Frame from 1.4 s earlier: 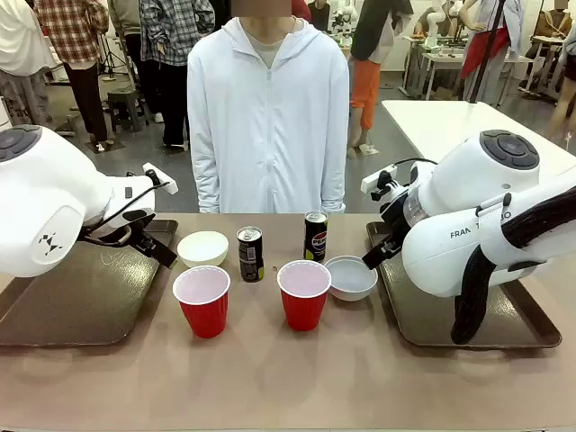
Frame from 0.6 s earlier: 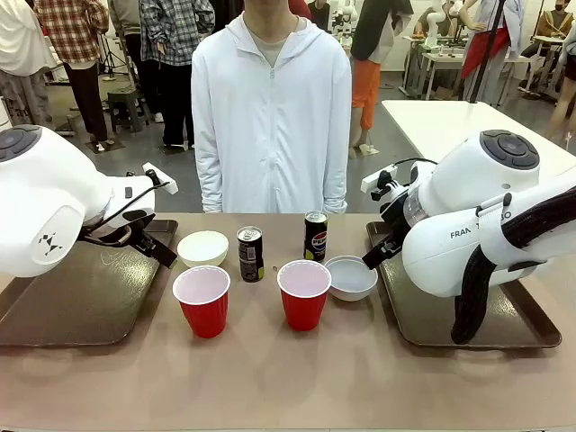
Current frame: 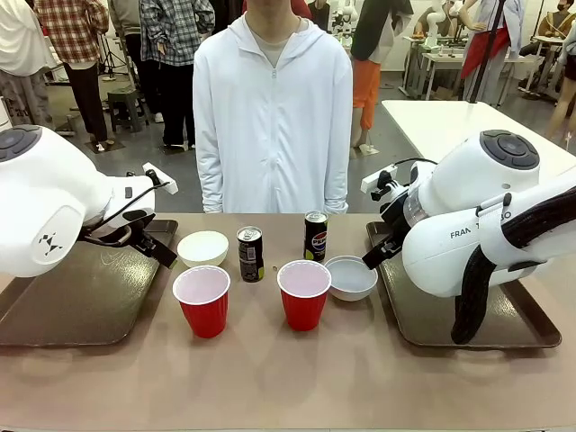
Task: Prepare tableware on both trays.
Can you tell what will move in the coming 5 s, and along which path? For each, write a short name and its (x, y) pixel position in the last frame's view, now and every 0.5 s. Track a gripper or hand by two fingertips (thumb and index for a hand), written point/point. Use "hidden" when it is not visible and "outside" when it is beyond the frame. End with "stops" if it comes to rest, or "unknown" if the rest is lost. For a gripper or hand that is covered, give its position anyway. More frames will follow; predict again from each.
black Pepsi can: (315, 237) (315, 237) (315, 237) (315, 237) (315, 237) (315, 237) (315, 237) (315, 237) (315, 237) (315, 237) (307, 217)
hand on the right: outside outside outside outside outside outside outside outside (302, 186)/(306, 196) (300, 209)/(322, 224) (290, 212)/(304, 217)
robot's left gripper: (172, 263)/(143, 244) (168, 266)/(140, 245) (94, 284)/(75, 263) (65, 288)/(45, 270) (55, 234)/(54, 247) outside outside outside outside outside outside
robot's right gripper: (397, 243)/(367, 263) (409, 239)/(377, 258) (454, 275)/(415, 289) (463, 288)/(422, 299) (481, 282)/(457, 267) outside outside stops

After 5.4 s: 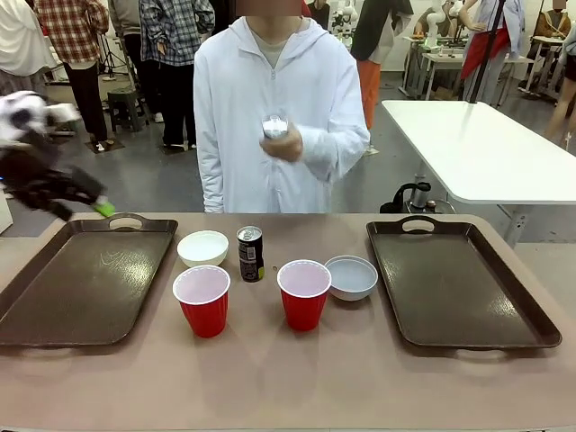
black Pepsi can: (276, 137) (346, 172) (412, 207) (436, 222) stops
black Pepsi can: (251, 255) (251, 255) (251, 255) (251, 255) (251, 255) (251, 255) (251, 255) (251, 255) (251, 255) (251, 255) (202, 238)
white bowl: (203, 250) (203, 250) (203, 250) (203, 250) (203, 250) (203, 250) (203, 249) (200, 246) (176, 234) (116, 222) (79, 224)
hand on the left: outside outside outside outside outside outside outside outside (257, 209)/(242, 218) (265, 233)/(243, 245) (218, 235)/(192, 240)
hand on the right: (264, 138)/(265, 143) (333, 166)/(343, 170) (401, 202)/(421, 200) (407, 208)/(423, 207) (385, 195)/(395, 200) outside outside outside outside outside outside
robot's left gripper: (116, 216)/(80, 218) (158, 254)/(120, 239) (178, 242)/(141, 231) (176, 243)/(139, 230) (191, 238)/(157, 227) (201, 250)/(169, 241) (190, 249)/(173, 245) (186, 243)/(178, 241) (159, 231)/(158, 230) (90, 220)/(88, 220) (45, 219)/(43, 219)

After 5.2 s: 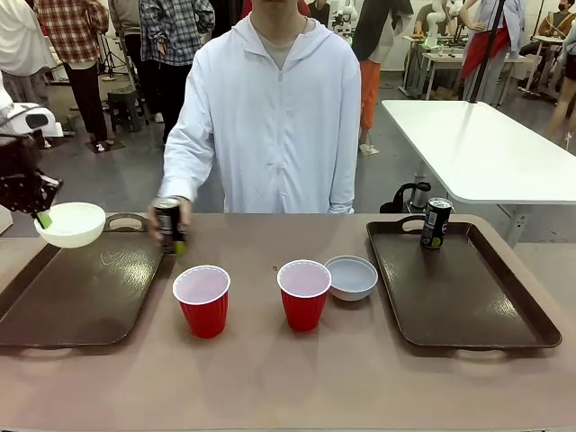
black Pepsi can: (170, 227) (123, 233) (105, 236) stops
white bowl: (70, 225) (21, 265) (29, 280) (89, 281) (101, 280) stops
red plastic cup: (304, 295) (304, 295) (304, 295) (304, 295) (304, 295) (304, 295) (304, 295) (304, 295) (304, 295) (304, 295) (302, 280)
hand on the left: (186, 225)/(157, 228) (137, 233)/(107, 232) (121, 236)/(85, 236) outside outside outside outside outside outside outside outside
hand on the right: outside outside outside outside outside outside outside outside (304, 195)/(308, 202) (294, 229)/(315, 231) (276, 253)/(325, 279)
robot's left gripper: (46, 227)/(44, 227) outside (10, 267)/(9, 266) (80, 278)/(78, 278) (80, 274)/(76, 273) (80, 267)/(59, 265) (84, 260)/(46, 256) (84, 260)/(47, 256) (78, 225)/(58, 231) outside outside
robot's right gripper: outside outside outside outside outside outside outside outside outside outside (498, 239)/(455, 218)

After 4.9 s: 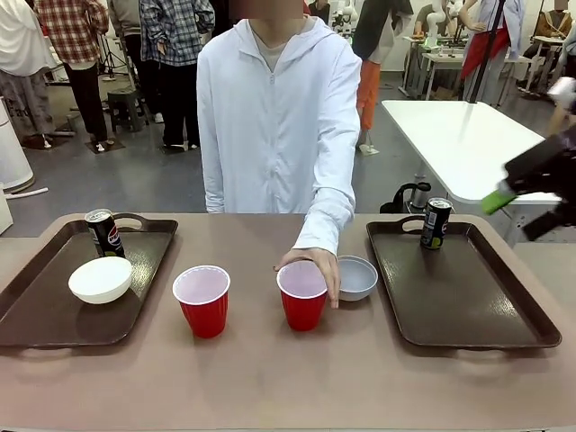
red plastic cup: (304, 295) (292, 221) (279, 147) (285, 104) (365, 181) (445, 258) stops
hand on the right: (276, 268)/(331, 293) (276, 193)/(301, 223) (275, 117)/(271, 152) (288, 73)/(268, 110) (354, 157)/(372, 182) (419, 241)/(476, 255) (409, 186)/(419, 195) outside outside outside outside
robot's right gripper: (518, 236)/(476, 212) (462, 249)/(416, 238) (467, 244)/(421, 233) (440, 238)/(395, 239) (467, 262)/(425, 269) (571, 303)/(528, 312) (514, 270)/(472, 280) (446, 245)/(401, 253) (402, 234)/(359, 237) (397, 240)/(354, 242) (397, 246)/(355, 247)

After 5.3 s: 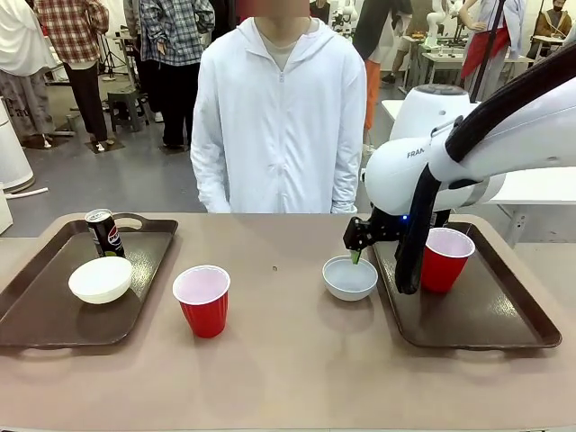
blue-grey bowl: (350, 278) (350, 278) (351, 277) (354, 274) (354, 271) (378, 263) (423, 265) (452, 273) (433, 292) (425, 305) (425, 307)
red plastic cup: (203, 301) (203, 301) (203, 301) (203, 301) (183, 217) (156, 225) (142, 230) stops
hand on the left: outside outside (225, 263)/(172, 282) (229, 294)/(177, 307) (203, 212)/(158, 225) (179, 222)/(135, 227) (167, 231)/(122, 228) (162, 210)/(149, 204) outside outside outside
robot's right gripper: (396, 259)/(355, 259) (393, 271)/(353, 271) (389, 277)/(360, 278) (382, 269)/(372, 270) (379, 265)/(377, 266) (383, 254)/(381, 255) (452, 262)/(449, 262) (488, 270)/(486, 270) (457, 293)/(455, 293) (458, 295)/(443, 295) (474, 277)/(434, 277)

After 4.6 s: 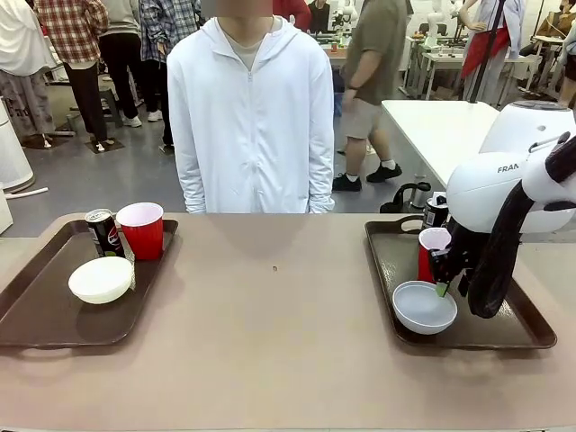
robot's right gripper: (461, 292)/(441, 292) (479, 271)/(435, 272) (497, 250)/(448, 251) (493, 257)/(444, 259) (493, 257)/(444, 258) (521, 241)/(481, 225) outside outside outside stops

